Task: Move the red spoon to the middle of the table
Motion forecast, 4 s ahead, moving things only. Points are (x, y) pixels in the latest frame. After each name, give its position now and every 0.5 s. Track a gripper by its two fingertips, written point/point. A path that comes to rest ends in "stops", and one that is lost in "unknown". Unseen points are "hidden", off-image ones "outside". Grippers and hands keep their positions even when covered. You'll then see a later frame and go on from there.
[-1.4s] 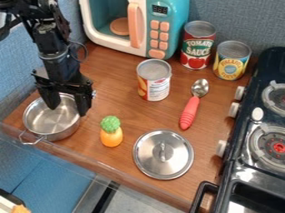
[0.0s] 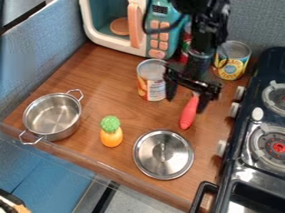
red-handled spoon: (193, 104) (194, 104) (185, 102) (170, 96) (137, 84) (120, 88) (117, 87) (135, 86) (138, 87)
can of peaches: (154, 80) (154, 80) (151, 78) (146, 74) (123, 65) (107, 63) (96, 61) stops
black robot gripper: (170, 100)/(199, 113) (177, 110)/(199, 118) (171, 109)/(189, 115) (158, 102)/(172, 107) (124, 90)/(137, 94) (107, 95)/(120, 99) (104, 94)/(117, 99) (122, 94)/(134, 99) (124, 95)/(137, 100)

